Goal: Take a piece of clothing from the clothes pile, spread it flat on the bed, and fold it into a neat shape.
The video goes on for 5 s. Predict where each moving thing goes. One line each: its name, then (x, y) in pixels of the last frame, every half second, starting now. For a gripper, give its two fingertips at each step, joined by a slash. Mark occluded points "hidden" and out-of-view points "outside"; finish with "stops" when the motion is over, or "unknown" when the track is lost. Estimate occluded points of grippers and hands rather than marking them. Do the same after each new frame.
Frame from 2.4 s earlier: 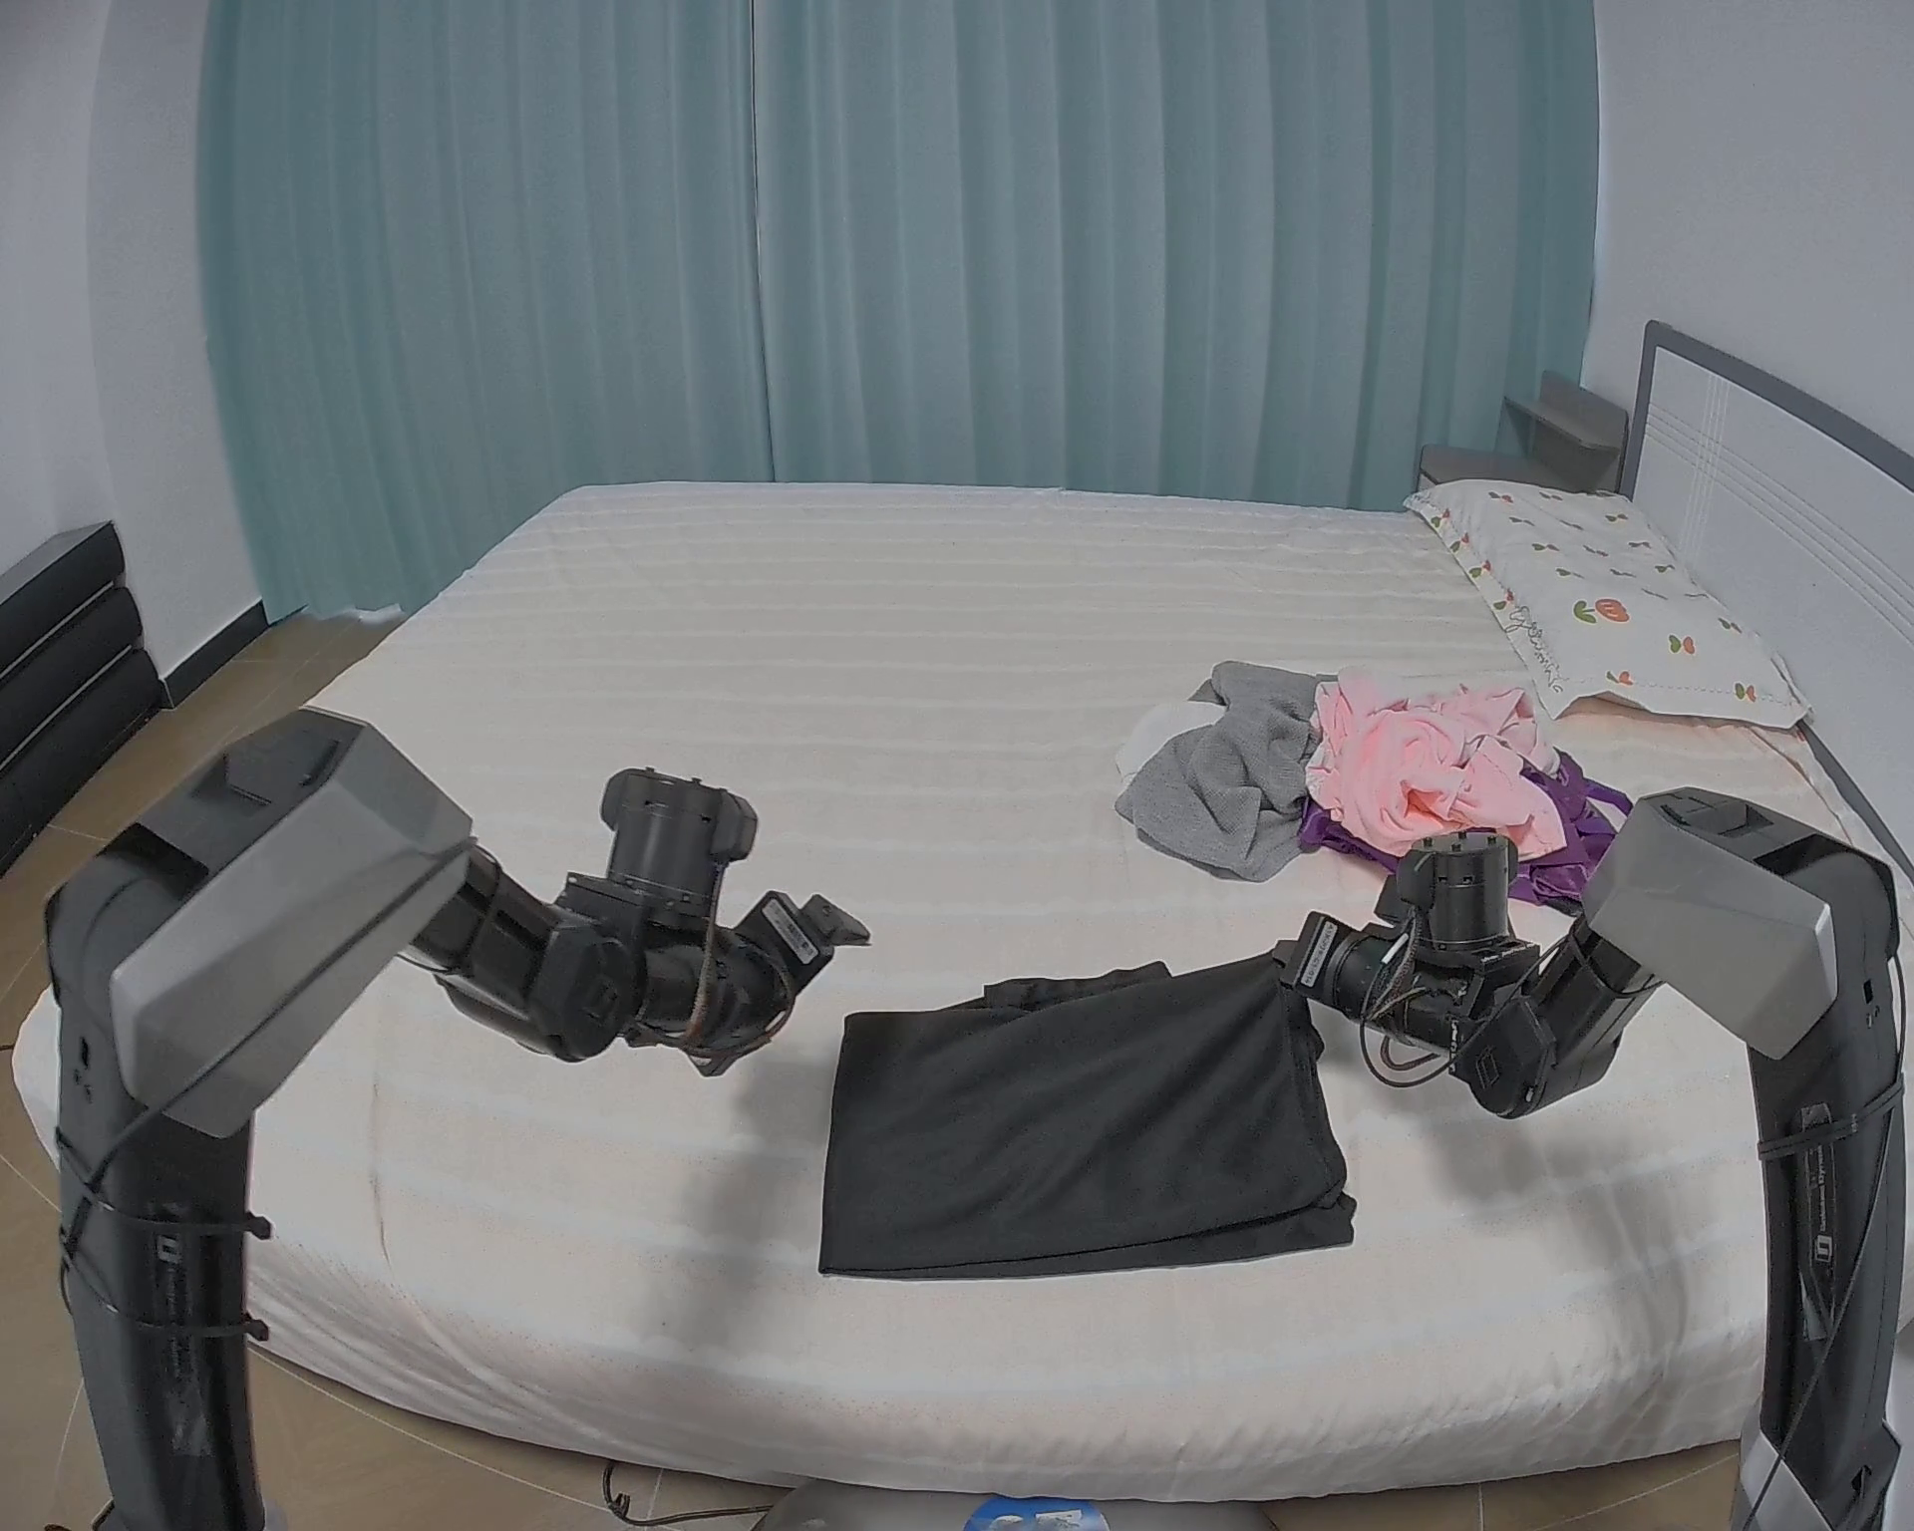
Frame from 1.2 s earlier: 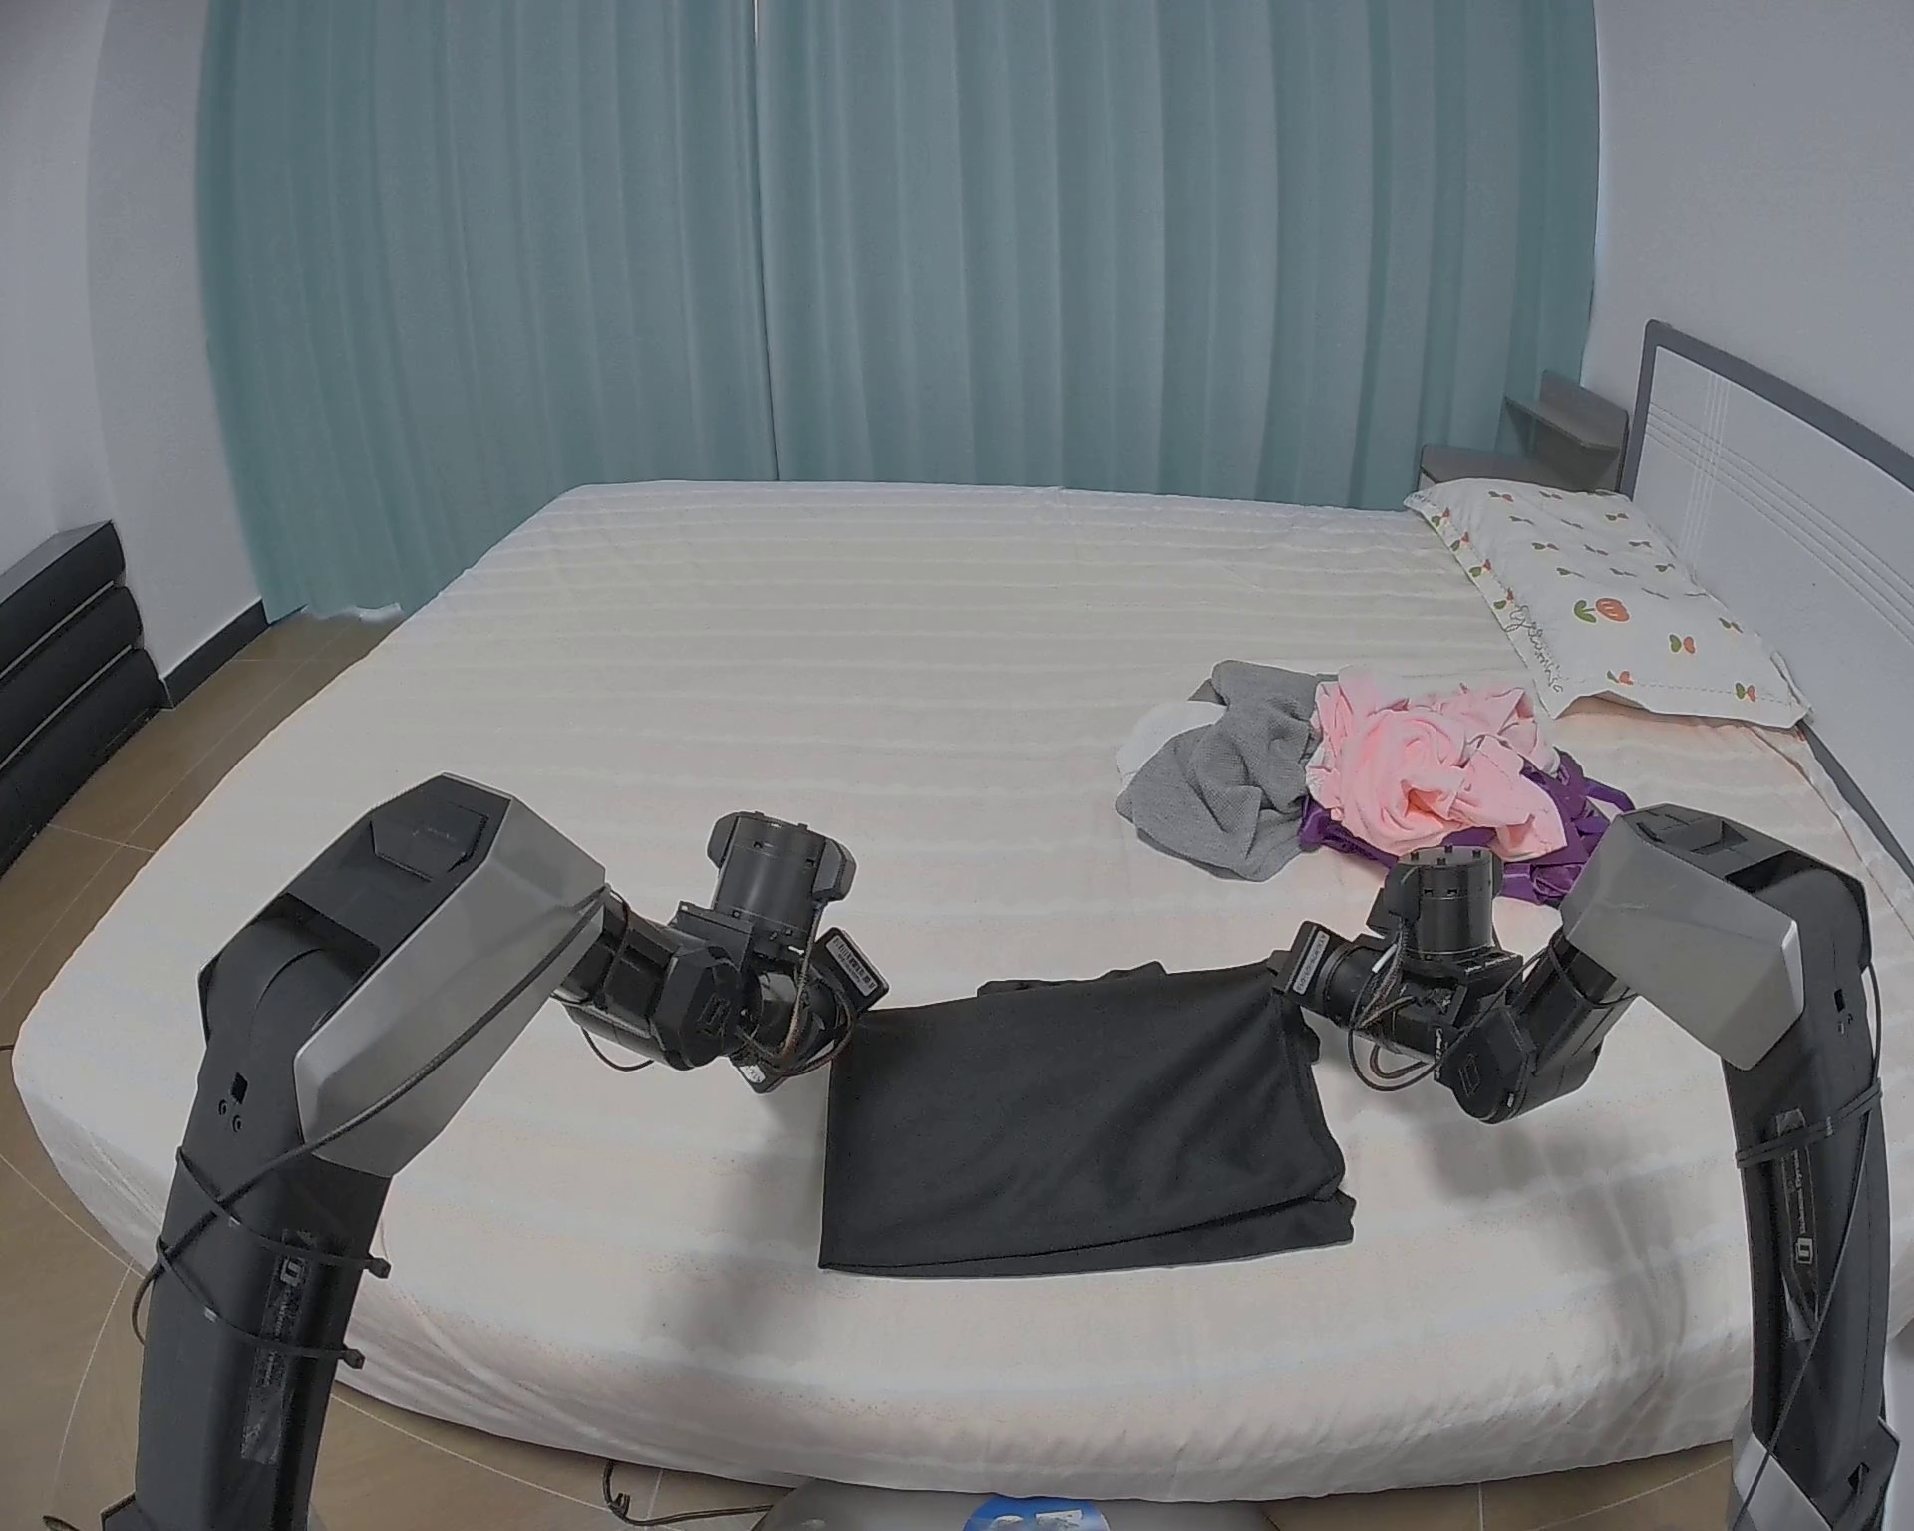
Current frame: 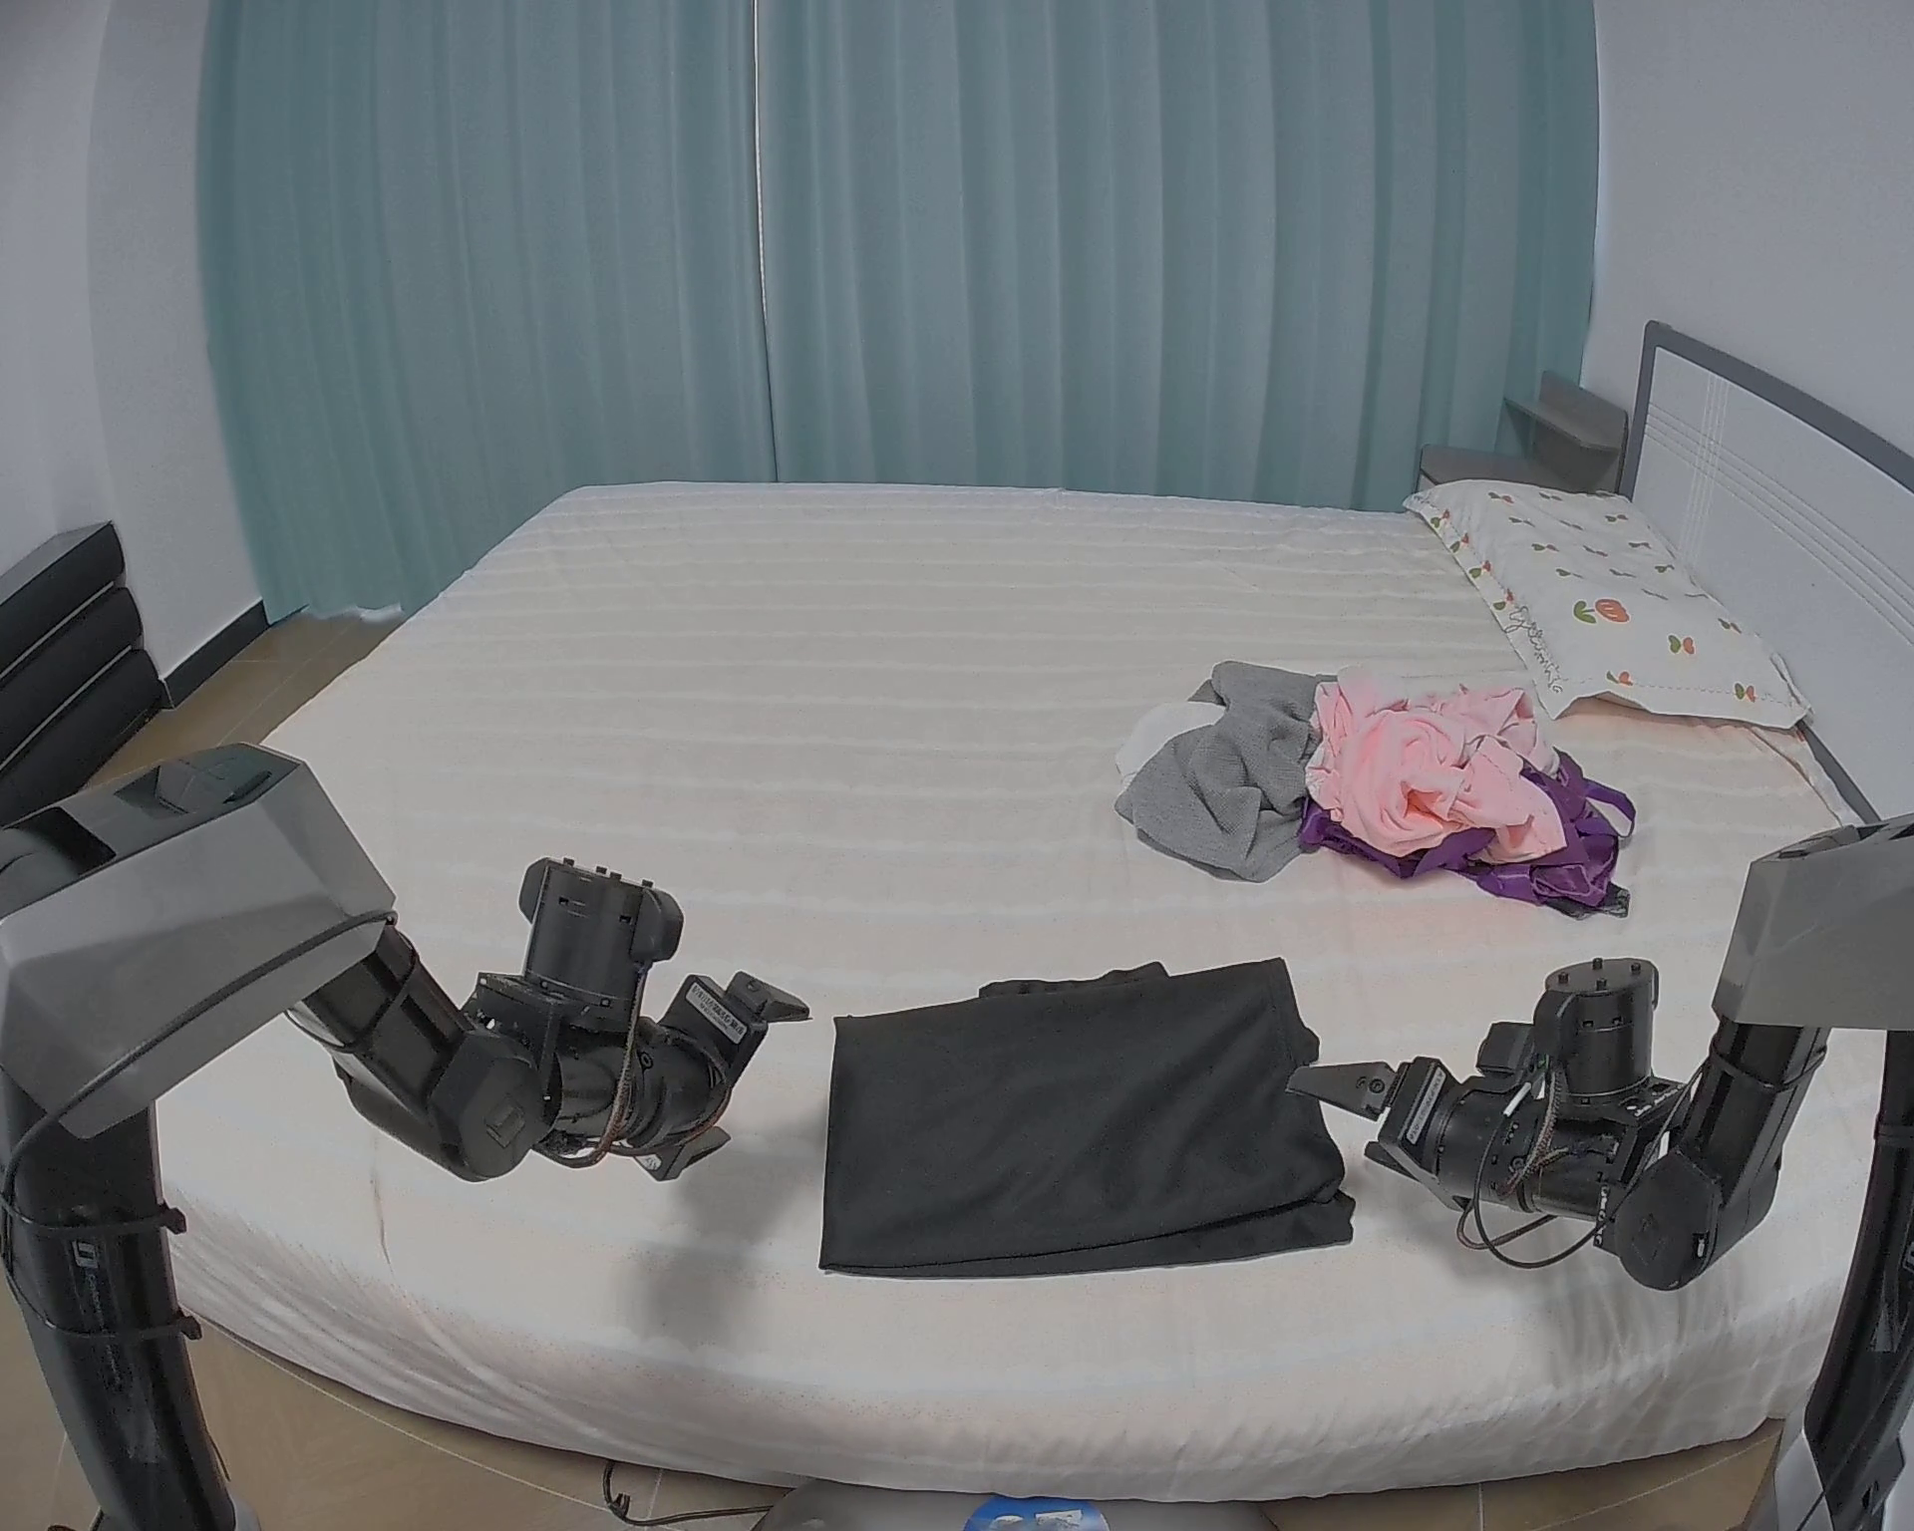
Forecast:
robot's left gripper: (722, 1127)/(797, 1008) (721, 1129)/(795, 1010) (722, 1128)/(798, 1009) (723, 1127)/(798, 1008) (721, 1130)/(796, 1010) (721, 1131)/(796, 1012) (779, 1134)/(887, 1049) (812, 1132)/(929, 1068) (869, 1105)/(878, 1100) stops
robot's right gripper: (1297, 1082)/(1370, 1148) (1282, 1098)/(1357, 1162) (1267, 1114)/(1344, 1174) (1267, 1121)/(1346, 1178) (1325, 1176)/(1330, 1179) (1326, 1184)/(1339, 1191) (1325, 1131)/(1402, 1188) (1330, 1126)/(1404, 1187) (1333, 1126)/(1406, 1187) (1345, 1104)/(1410, 1178) (1348, 1092)/(1409, 1170)

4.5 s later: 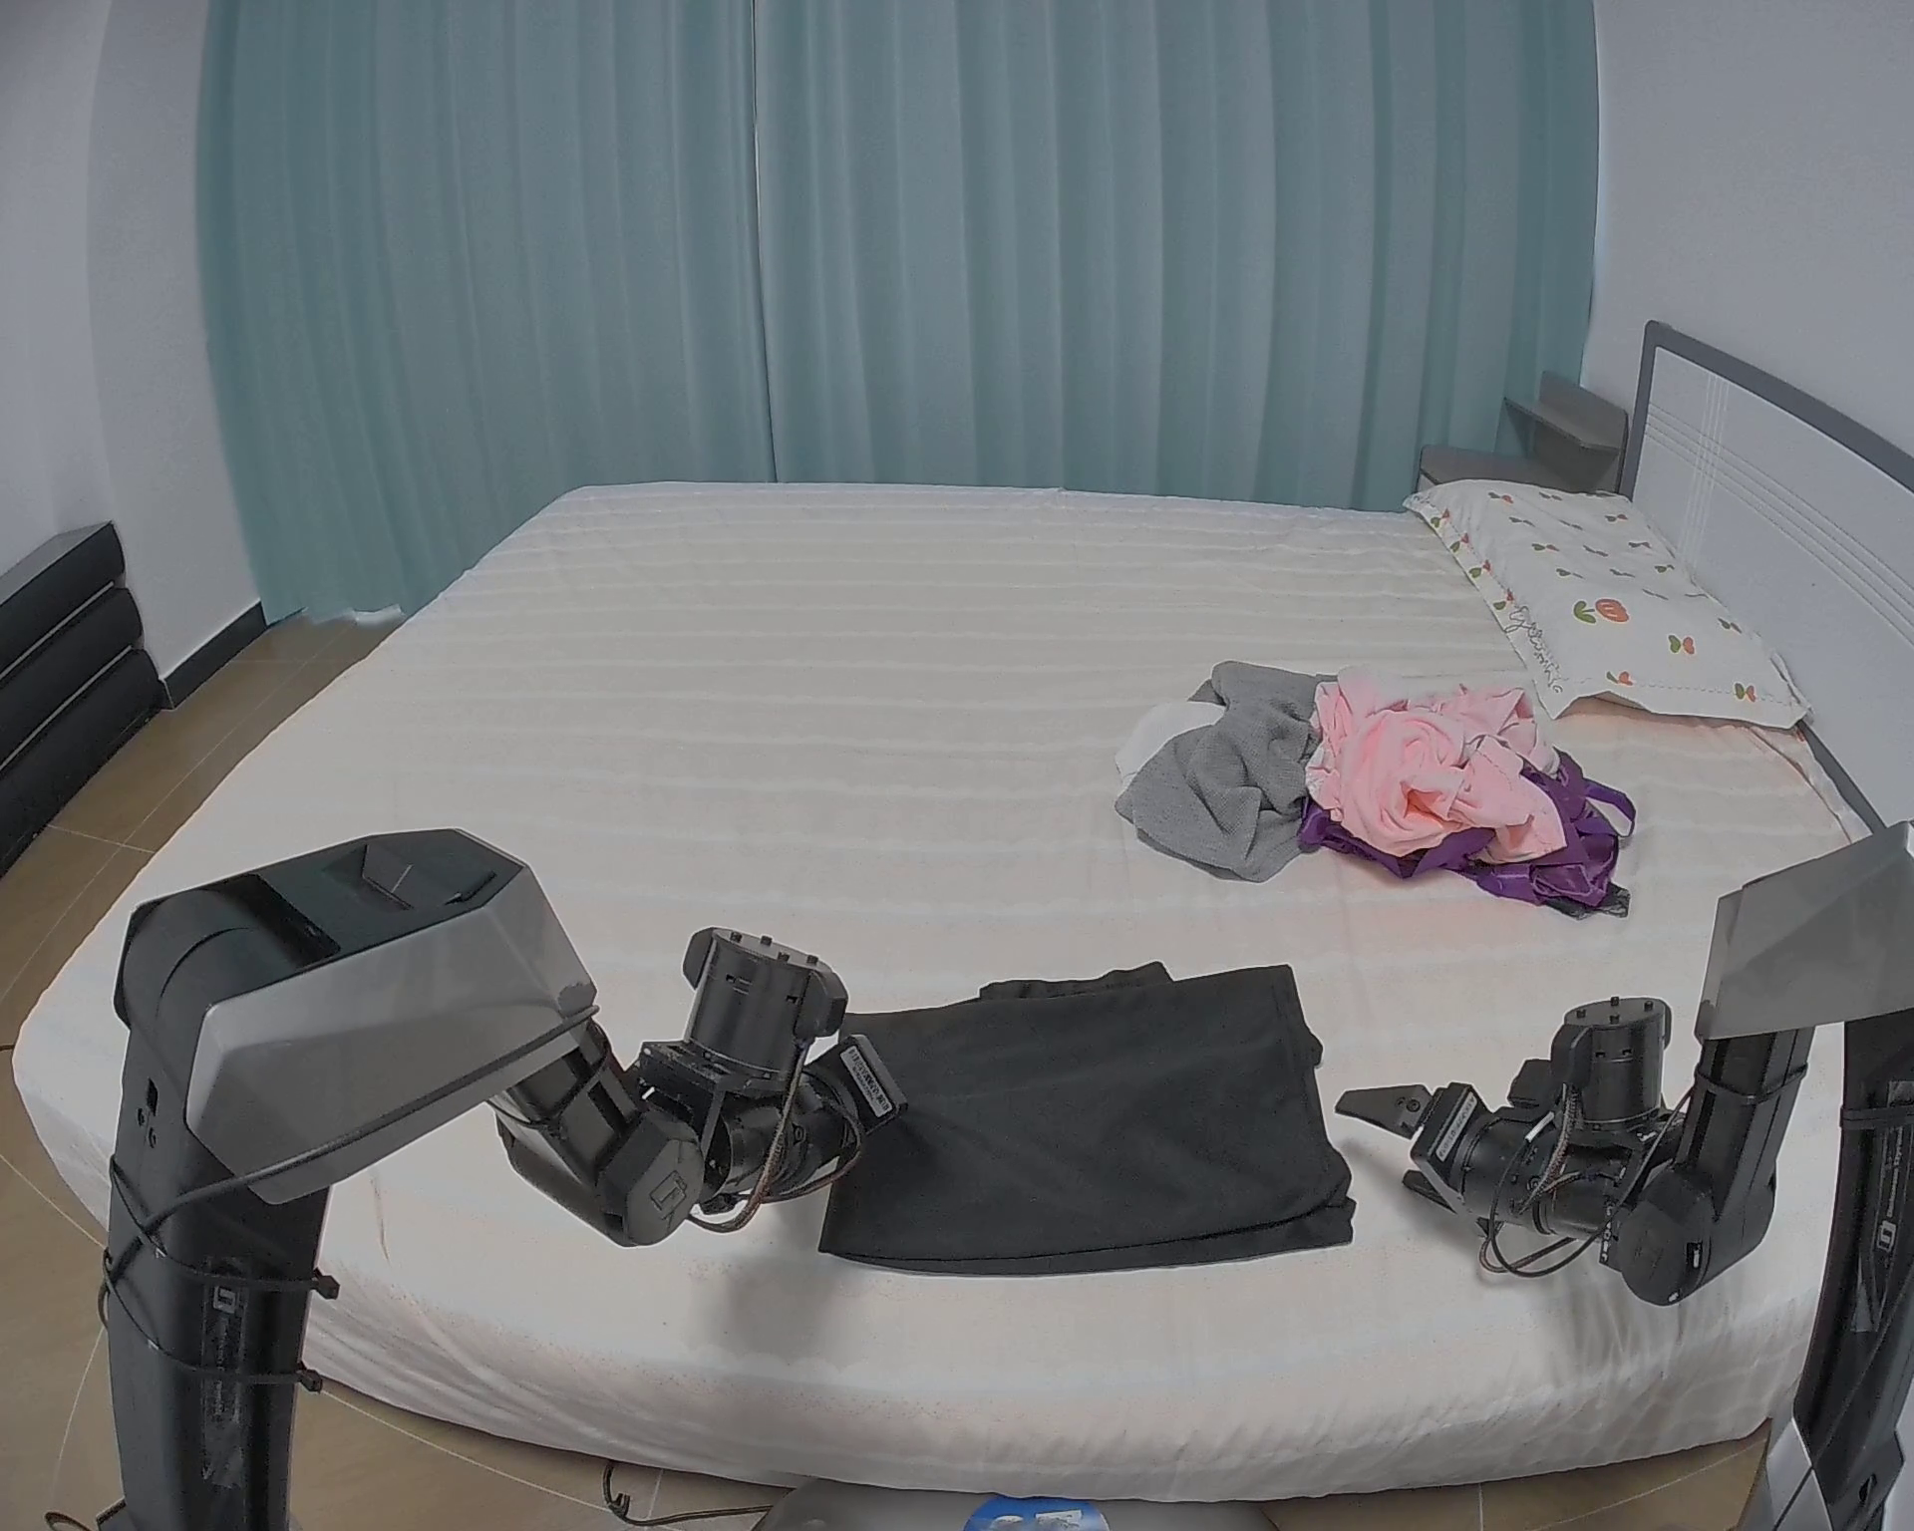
folded black shorts: (1088, 1127) (1091, 1127) (1082, 1127) (1065, 1127) (1051, 1127) (1043, 1129) stops
robot's left gripper: (865, 1102)/(873, 1096) (861, 1098)/(869, 1093) (850, 1084)/(857, 1078) (818, 1067)/(825, 1061) (808, 1057)/(814, 1051) (804, 1056)/(811, 1050) (804, 1058)/(810, 1051) (776, 1087)/(838, 1024) (753, 1099)/(841, 1005) (696, 1059)/(782, 955) (464, 859)/(537, 715)
robot's right gripper: (1345, 1104)/(1410, 1178) (1348, 1092)/(1409, 1170) (1347, 1094)/(1408, 1171) (1346, 1094)/(1407, 1172) (1346, 1095)/(1407, 1172) (1346, 1095)/(1407, 1173) (1345, 1097)/(1406, 1174) (1345, 1096)/(1406, 1174) (1345, 1096)/(1406, 1173) (1388, 1030)/(1447, 1111) (1597, 858)/(1652, 929)

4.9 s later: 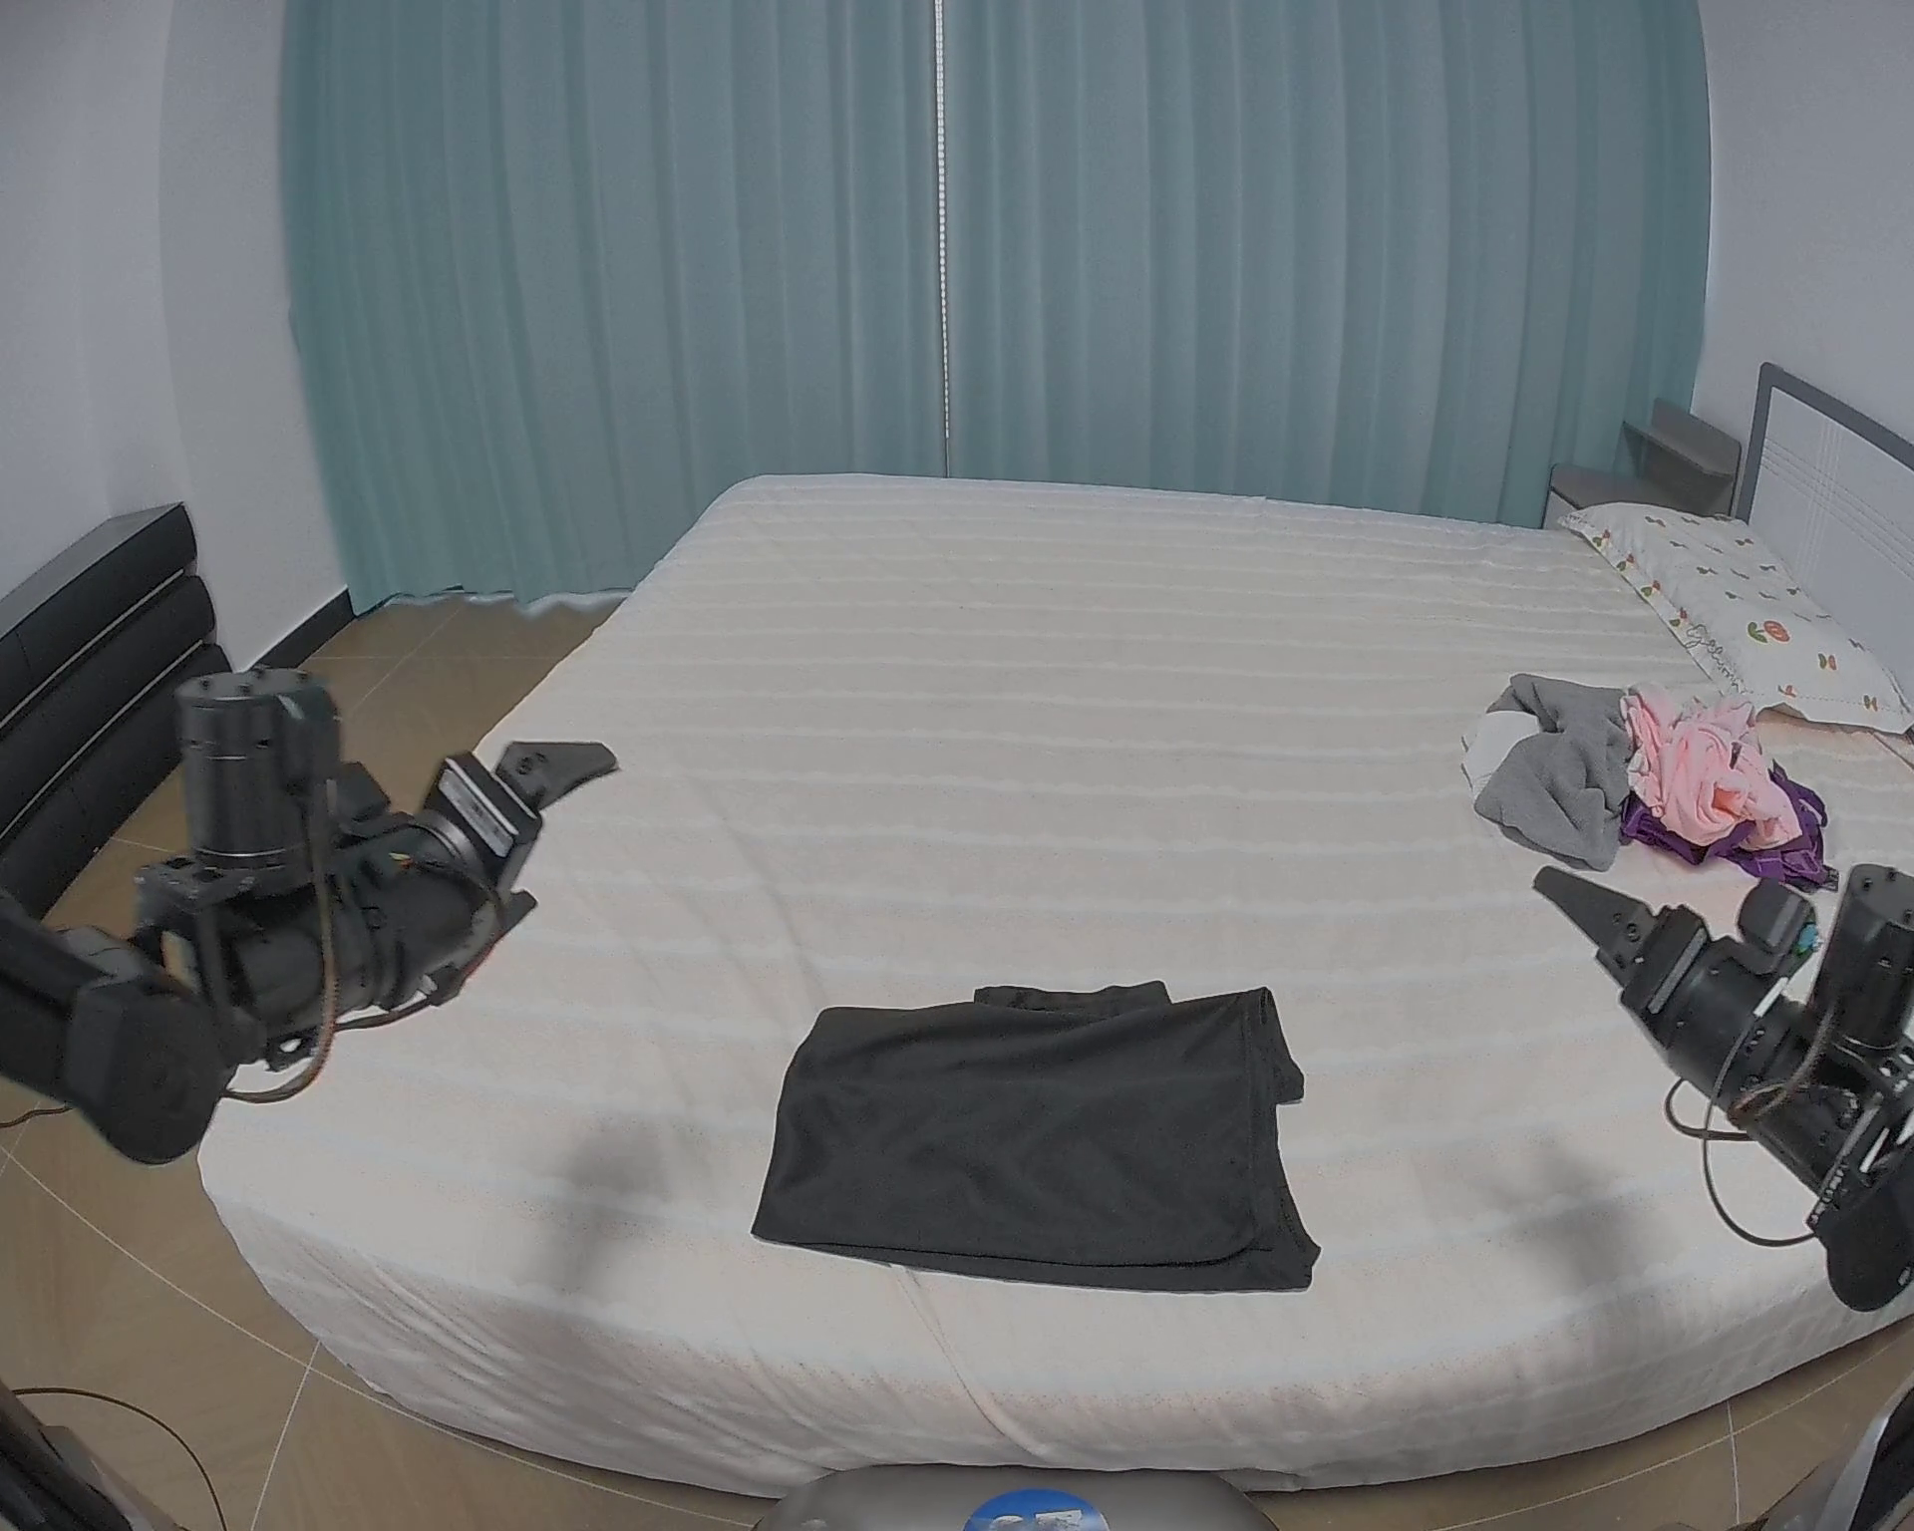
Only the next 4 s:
robot's left gripper: (526, 895)/(601, 758) (172, 816)/(221, 677) outside outside (14, 1225)/(132, 1270) (65, 1256)/(181, 1309) (111, 1278)/(224, 1349) (77, 1260)/(214, 1337) unknown
robot's right gripper: (1547, 881)/(1604, 957) (1768, 895)/(1818, 924) (1827, 1187)/(1901, 1122) (1908, 1199)/outside (1823, 1261)/outside (1797, 1288)/(1899, 1218) stops

